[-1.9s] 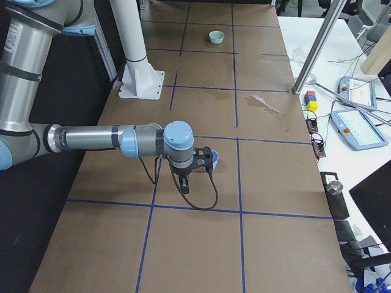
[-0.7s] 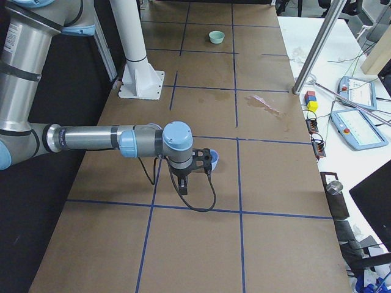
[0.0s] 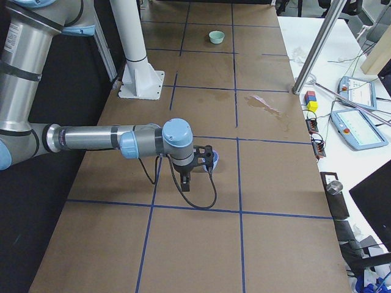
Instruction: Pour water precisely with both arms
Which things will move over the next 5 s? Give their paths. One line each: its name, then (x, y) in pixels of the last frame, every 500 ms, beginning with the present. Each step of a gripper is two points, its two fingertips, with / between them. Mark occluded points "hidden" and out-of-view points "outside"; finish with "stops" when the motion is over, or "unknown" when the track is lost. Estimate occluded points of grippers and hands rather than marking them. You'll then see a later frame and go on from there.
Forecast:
pale green bowl: (216, 37) (216, 37) (216, 37) (216, 37) (216, 37) (213, 50) (210, 65) (206, 78) (204, 86) (206, 85) (206, 84)
robot's left gripper: (207, 1)/(205, 6) (209, 8)/(207, 12) (211, 24)/(211, 28) (213, 32)/(213, 37) (213, 38)/(213, 41) (218, 44)/(218, 44) (214, 61)/(214, 61) (205, 78)/(205, 78) (203, 85)/(203, 85) (206, 83)/(206, 83) (205, 78)/(206, 80)

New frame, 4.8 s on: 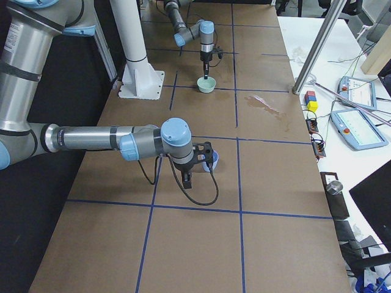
robot's left gripper: (206, 82)/(206, 83) (207, 69)/(208, 72) (217, 55)/(219, 59) (219, 53)/(221, 57) (219, 53)/(221, 57) (219, 54)/(220, 57) (219, 53)/(221, 57) (219, 53)/(221, 56) stops
robot's right gripper: (187, 164)/(189, 184) (189, 161)/(192, 181) (193, 148)/(196, 167) (194, 144)/(197, 161) (193, 144)/(196, 160) (197, 143)/(198, 159) (200, 148)/(199, 162) (202, 149)/(201, 164) (205, 152)/(204, 167) (206, 154)/(205, 168) (207, 155)/(206, 169)

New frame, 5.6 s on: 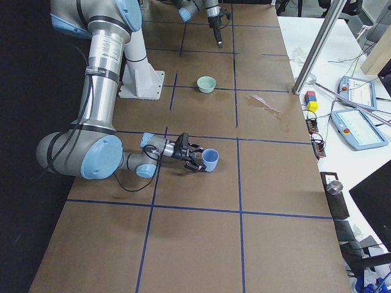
blue cup: (210, 161) (210, 161) (210, 161) (210, 161) (210, 160) (212, 158) (213, 151) (214, 130) (214, 111) (209, 100) (206, 92)
robot's right gripper: (207, 154)/(206, 168) (209, 153)/(208, 167) (211, 154)/(210, 168) (212, 153)/(211, 167) (213, 154)/(212, 168) (214, 155)/(213, 169) (219, 147)/(218, 159) (222, 124)/(223, 134) (217, 105)/(219, 114) (210, 95)/(214, 102) (207, 84)/(211, 89)

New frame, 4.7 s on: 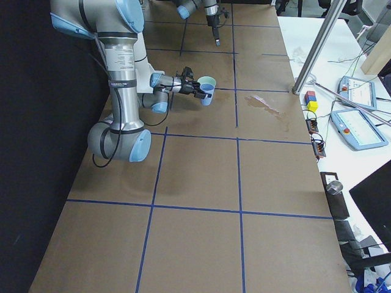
blue cup: (206, 94) (206, 89) (206, 85) (207, 82) (207, 83) (208, 84) (208, 83) (208, 82) (208, 90) (208, 99) (208, 108)
robot's right gripper: (208, 90)/(212, 97) (206, 80)/(210, 84) (206, 77)/(210, 78) (207, 81)/(212, 79) (208, 84)/(213, 79) (208, 85)/(213, 80) (208, 85)/(213, 79) (208, 82)/(213, 79) (210, 77)/(214, 81) (210, 82)/(212, 91) (210, 101)/(212, 113)

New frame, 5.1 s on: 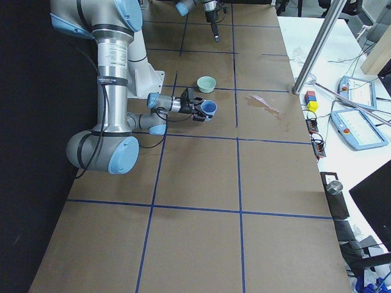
blue cup: (208, 110) (209, 127) (211, 145) (211, 159) (211, 162) (210, 163) stops
robot's right gripper: (211, 105)/(212, 117) (216, 132)/(215, 145) (217, 147)/(216, 160) (217, 153)/(215, 166) (216, 157)/(214, 170) (216, 159)/(214, 172) (216, 159)/(213, 173) (214, 159)/(212, 174) (211, 160)/(208, 176) (209, 156)/(207, 172) (205, 156)/(204, 172)

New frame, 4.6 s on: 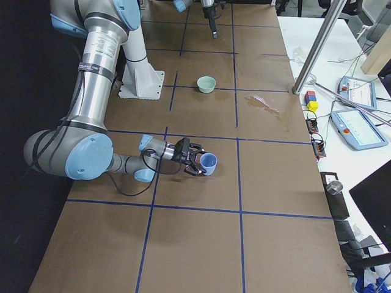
pale green bowl: (206, 84) (206, 84) (206, 84) (206, 84) (206, 84) (206, 84) (206, 84) (206, 84) (208, 79) (210, 70) (212, 60)
robot's left gripper: (214, 40)/(216, 43) (214, 40)/(215, 42) (214, 40)/(215, 43) (214, 40)/(215, 43) (213, 43)/(214, 46) (208, 57)/(209, 61) (206, 71)/(207, 77) (203, 77)/(204, 84) (202, 82)/(202, 85) (207, 77)/(207, 77) (212, 60)/(212, 61)
robot's right gripper: (209, 156)/(206, 172) (205, 156)/(203, 172) (198, 159)/(197, 175) (191, 157)/(190, 173) (184, 153)/(185, 169) (184, 155)/(185, 172) (185, 157)/(187, 174) (190, 161)/(193, 179) (192, 164)/(196, 183) (192, 164)/(197, 184) (195, 163)/(199, 182)

